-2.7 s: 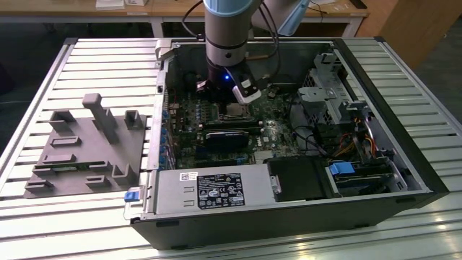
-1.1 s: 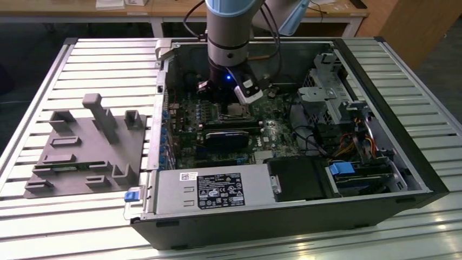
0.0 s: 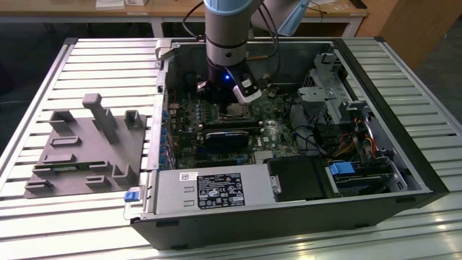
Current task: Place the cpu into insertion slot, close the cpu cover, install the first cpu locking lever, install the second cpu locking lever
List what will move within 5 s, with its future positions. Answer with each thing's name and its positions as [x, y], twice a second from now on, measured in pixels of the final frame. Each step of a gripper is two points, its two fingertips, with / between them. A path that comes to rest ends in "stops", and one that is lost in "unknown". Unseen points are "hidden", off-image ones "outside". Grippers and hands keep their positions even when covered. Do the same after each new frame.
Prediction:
gripper: [225, 111]/[224, 111] [224, 111]/[224, 111] [225, 111]/[224, 111] [225, 111]/[225, 111] [225, 111]/[225, 111] [226, 111]/[226, 111] [226, 111]/[226, 111] [226, 109]/[226, 109] [227, 109]/[227, 109] [231, 109]/[231, 109] [234, 108]/[234, 108]

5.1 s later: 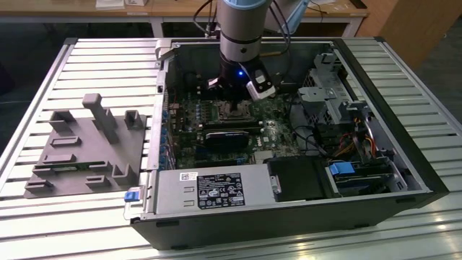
gripper: [234, 108]/[234, 108] [235, 106]/[235, 106] [235, 103]/[235, 103] [235, 100]/[235, 100] [236, 97]/[235, 97] [236, 97]/[236, 97] [236, 97]/[236, 97] [236, 97]/[236, 97] [233, 97]/[233, 97] [230, 97]/[230, 97] [226, 97]/[226, 97]

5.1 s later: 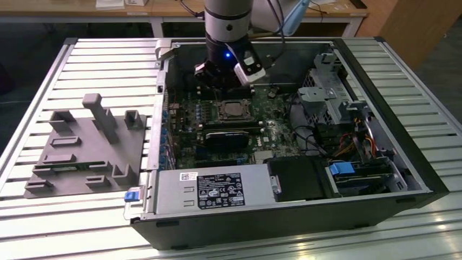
gripper: [225, 97]/[225, 97] [220, 97]/[220, 97] [218, 95]/[218, 95] [215, 94]/[215, 94] [212, 92]/[212, 92] [210, 90]/[210, 90] [208, 87]/[208, 87] [208, 84]/[208, 84] [208, 83]/[208, 83] [212, 83]/[212, 83] [217, 83]/[217, 83]

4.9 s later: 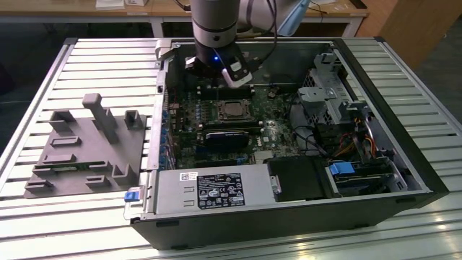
metal cpu locking lever: [217, 92] [225, 94] [230, 95] stops
gripper: [216, 83]/[216, 83] [222, 83]/[221, 83] [226, 83]/[226, 83] [230, 83]/[230, 83] [230, 83]/[230, 83] [231, 83]/[231, 83] [233, 86]/[233, 86] [235, 88]/[235, 88] stops

